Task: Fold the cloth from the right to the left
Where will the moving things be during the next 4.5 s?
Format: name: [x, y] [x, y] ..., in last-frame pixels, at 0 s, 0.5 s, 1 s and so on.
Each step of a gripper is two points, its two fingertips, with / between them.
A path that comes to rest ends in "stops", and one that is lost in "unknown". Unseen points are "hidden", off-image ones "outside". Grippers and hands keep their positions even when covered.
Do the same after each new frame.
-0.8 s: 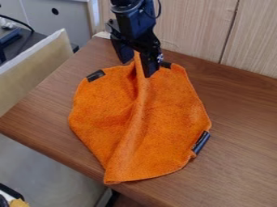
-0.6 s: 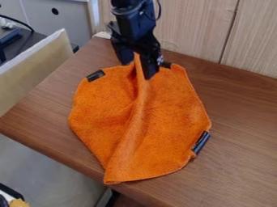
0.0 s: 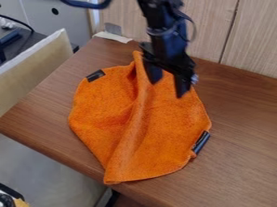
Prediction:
orange cloth: [139, 120] [139, 120] [139, 120] [140, 119] [140, 118] [132, 111] [122, 101] [114, 92] [108, 92] [104, 94]
black robot gripper: [155, 83]/[180, 97] [181, 109]/[208, 123] [192, 131]/[208, 141] [197, 140]/[206, 146] [199, 138]/[204, 141] [184, 102]/[189, 104] [137, 71]/[142, 73] [94, 60]/[99, 61] [85, 68]/[90, 68] [82, 78]/[87, 78]

